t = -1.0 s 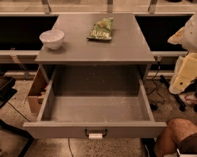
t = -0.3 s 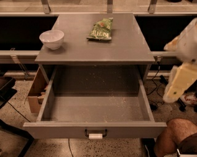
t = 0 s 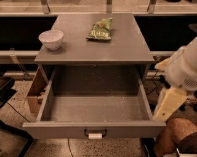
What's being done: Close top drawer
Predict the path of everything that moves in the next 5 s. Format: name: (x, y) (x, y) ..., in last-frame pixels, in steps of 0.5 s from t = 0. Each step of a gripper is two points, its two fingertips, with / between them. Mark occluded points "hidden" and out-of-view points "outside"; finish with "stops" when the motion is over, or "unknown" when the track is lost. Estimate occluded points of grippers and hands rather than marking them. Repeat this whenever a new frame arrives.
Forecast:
grey drawer with white-wrapped handle: (96, 103) (96, 103) (96, 103) (96, 103) (96, 103) (96, 103) (96, 101) (96, 99) (96, 97) (96, 94) (96, 92)
white gripper with yellow fingers: (155, 67)/(157, 120) (150, 101)/(152, 145) (147, 145)/(151, 156) outside outside (115, 152)/(124, 154) (110, 145)/(120, 147) (108, 140)/(118, 141) (108, 133)/(116, 136) (108, 129)/(116, 131) (109, 124)/(117, 125)

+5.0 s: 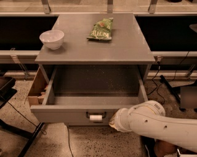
grey drawer with white-wrapped handle: (96, 92) (96, 86) (96, 82) (96, 80) (96, 77) (96, 73) (96, 72) stops
white gripper with yellow fingers: (109, 124)/(117, 125) (110, 120)/(117, 121) (109, 113)/(116, 115) (106, 107)/(114, 108) (105, 102)/(113, 103) (105, 97)/(112, 98) (105, 94)/(112, 95) (105, 93)/(112, 94) (106, 94)/(113, 95) (107, 96)/(115, 97) (115, 85)/(122, 85)

